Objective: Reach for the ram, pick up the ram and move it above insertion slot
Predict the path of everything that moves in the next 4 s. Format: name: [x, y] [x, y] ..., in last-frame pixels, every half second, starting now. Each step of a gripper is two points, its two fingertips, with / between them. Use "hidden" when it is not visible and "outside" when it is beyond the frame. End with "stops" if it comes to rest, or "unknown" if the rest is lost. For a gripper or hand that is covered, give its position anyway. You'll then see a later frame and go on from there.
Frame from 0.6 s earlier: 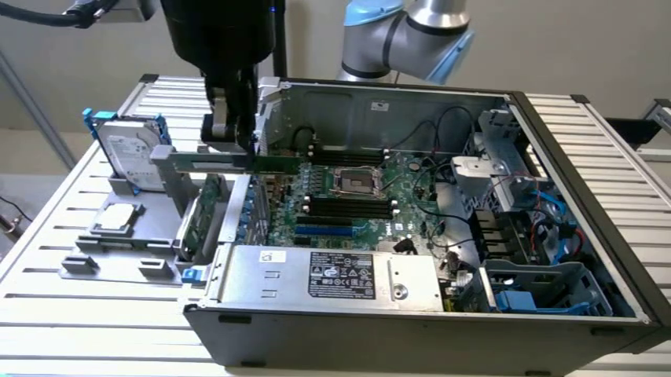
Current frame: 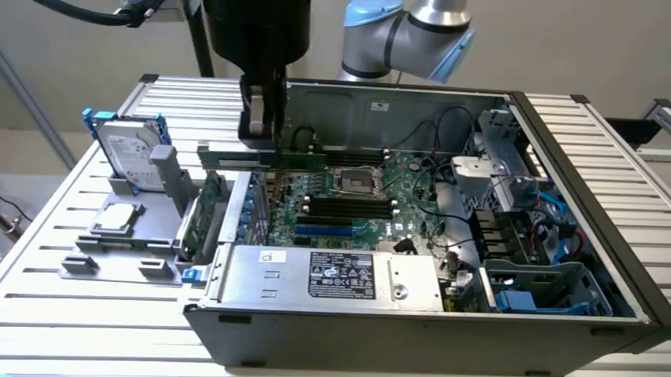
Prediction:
green RAM stick: [262, 161] [280, 157] [296, 153] [311, 146] [325, 140] [333, 133] [340, 129] [347, 125] [352, 122]
gripper: [275, 158]/[275, 160] [294, 155]/[294, 157] [310, 150]/[310, 152] [324, 144]/[324, 146] [336, 138]/[336, 140] [344, 132]/[344, 133] [351, 127]/[351, 128] [356, 124]/[357, 125] [362, 121]/[362, 122]

